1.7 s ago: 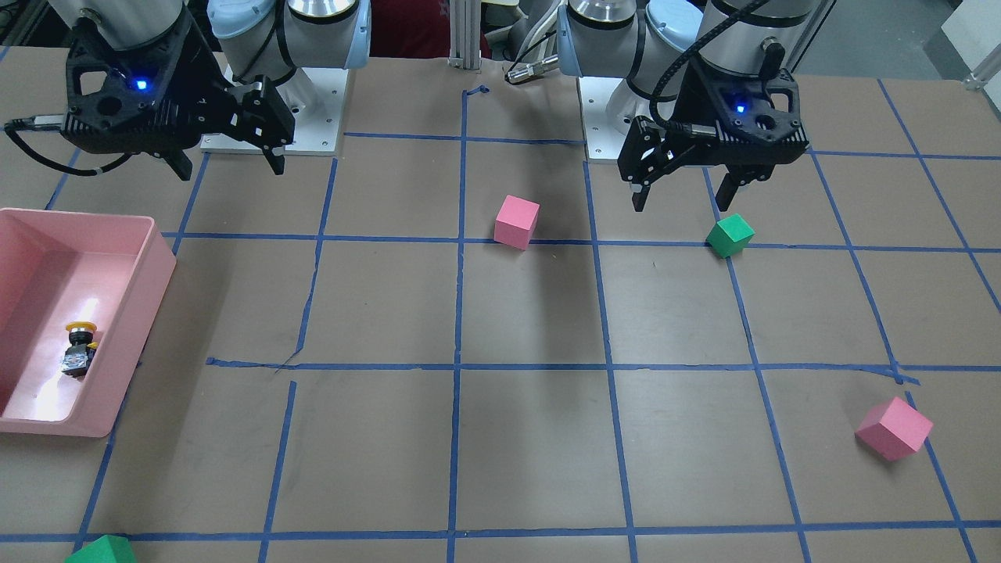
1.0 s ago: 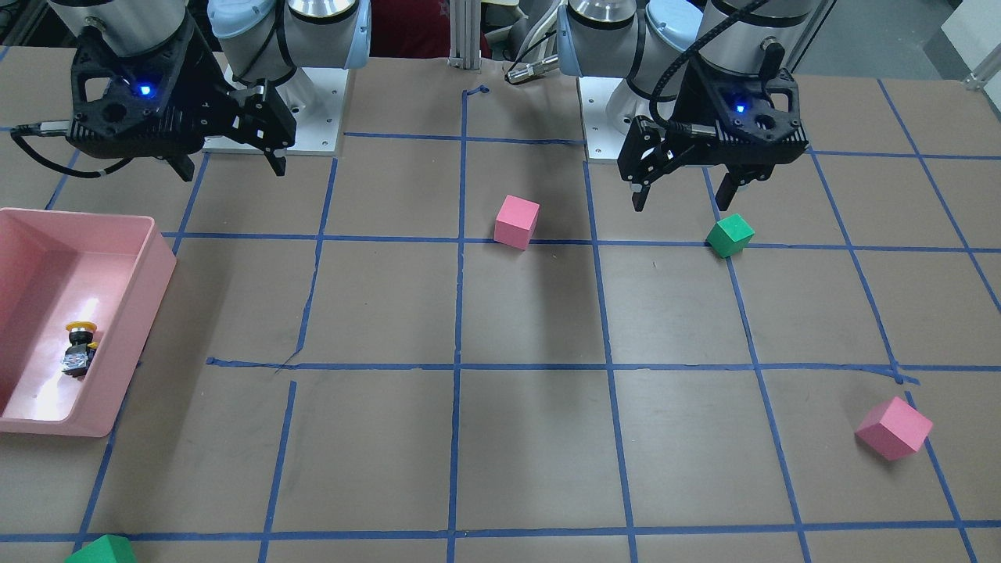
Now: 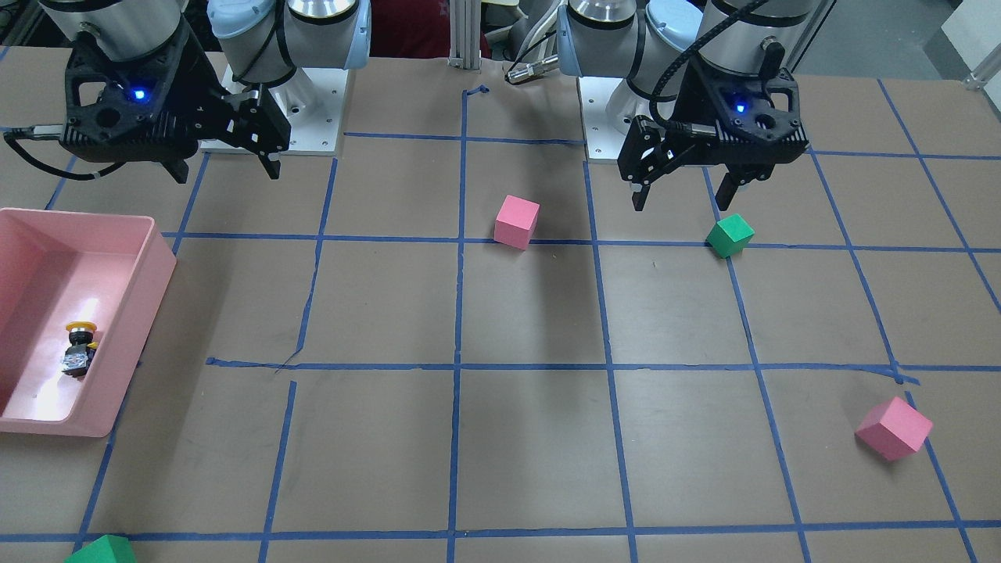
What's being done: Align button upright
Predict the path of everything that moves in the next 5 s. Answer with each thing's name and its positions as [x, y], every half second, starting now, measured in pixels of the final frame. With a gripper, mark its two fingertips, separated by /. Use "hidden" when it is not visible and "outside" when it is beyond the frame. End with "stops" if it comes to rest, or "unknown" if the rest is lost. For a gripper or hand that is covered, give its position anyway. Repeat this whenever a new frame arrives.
yellow-capped black push button: [78, 349] [78, 349] [78, 349] [78, 349] [78, 349] [78, 349] [77, 348] [77, 347] [62, 347] [38, 340] [10, 330]
robot's right gripper: [267, 176]/[182, 178] [178, 197]/[91, 187] [69, 261]/outside [24, 308]/outside [37, 334]/outside [66, 336]/[3, 321] [82, 344]/[23, 329] [96, 343]/[40, 329] [82, 336]/[55, 329] [50, 324]/[24, 317] [11, 313]/outside

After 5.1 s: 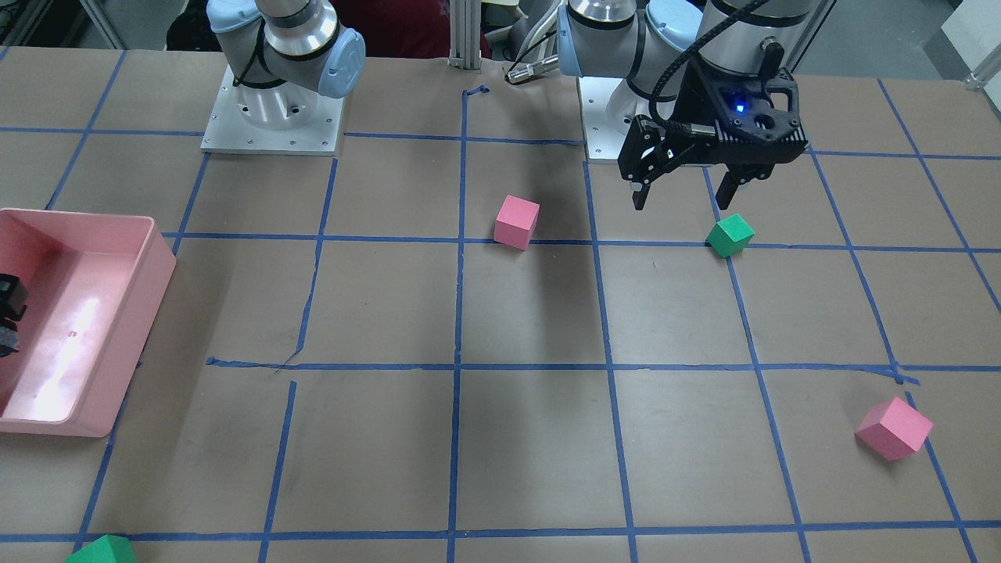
yellow-capped black push button: [5, 328] [143, 374] [266, 393] [388, 409] [454, 407] [474, 400] stops
robot's right gripper: [18, 314]/outside [156, 357]/[124, 351] [327, 399]/[299, 390] [423, 405]/[399, 396] [478, 392]/[456, 383] [487, 385]/[466, 376] [493, 381]/[473, 372] [493, 386]/[472, 377] [498, 392]/[456, 374] [500, 395]/[453, 374] [485, 401]/[437, 380]

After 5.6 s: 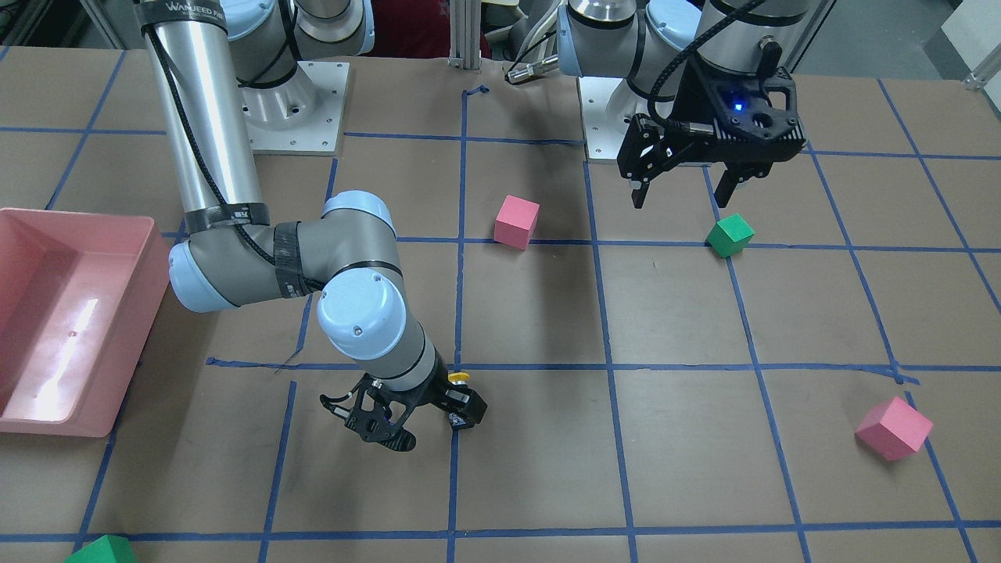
robot's left gripper: [718, 199]/[640, 205] [718, 198]/[640, 204] [717, 196]/[639, 202] [713, 199]/[636, 204] [716, 206]/[637, 211] [698, 247]/[622, 249] [659, 309]/[590, 307] [602, 350]/[537, 347] [552, 362]/[492, 365] [514, 372]/[459, 378] [492, 378]/[441, 381]
robot's right gripper: [469, 415]/[419, 393] [425, 383]/[362, 369] [340, 311]/[266, 304] [314, 260]/[235, 254] [315, 255]/[237, 250] [316, 254]/[237, 249] [307, 236]/[224, 237] [274, 212]/[191, 214] [265, 204]/[180, 207] [263, 207]/[178, 210] [263, 212]/[178, 215]

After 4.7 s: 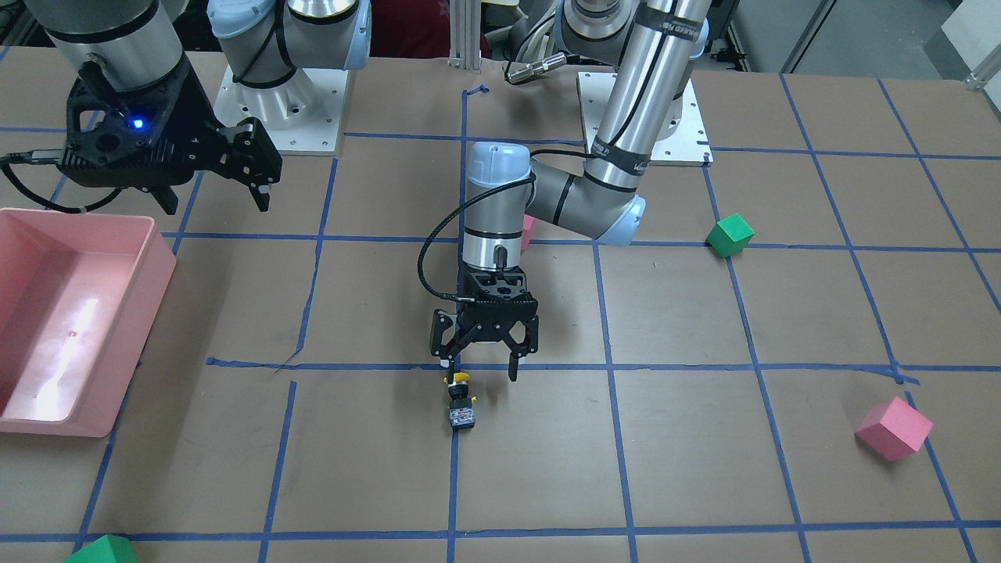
yellow-capped black push button: [460, 400] [460, 400] [462, 398] [465, 396] [462, 384] [451, 361] stops
robot's left gripper: [503, 377]/[449, 382] [490, 377]/[442, 379] [483, 376]/[455, 377] [482, 376]/[456, 377] [474, 346]/[450, 351] [470, 326]/[448, 337] [464, 334]/[444, 348] [474, 333]/[455, 348] [466, 332]/[448, 347] [478, 328]/[442, 356] [505, 313]/[454, 341]

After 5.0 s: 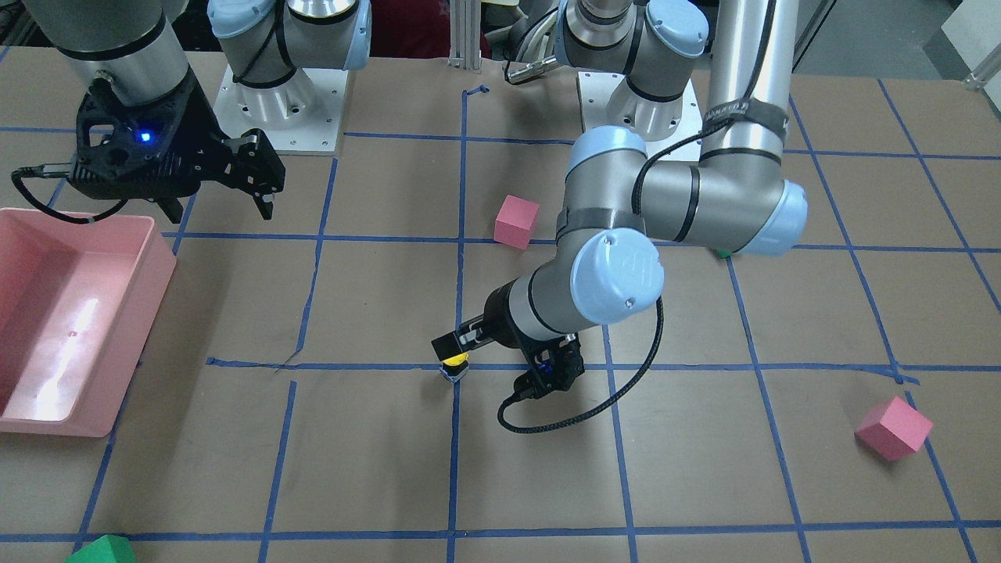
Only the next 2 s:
robot's left gripper: [502, 317]/[452, 347] [589, 248]/[522, 253] [653, 193]/[575, 193] [673, 185]/[591, 187] [675, 197]/[592, 198]

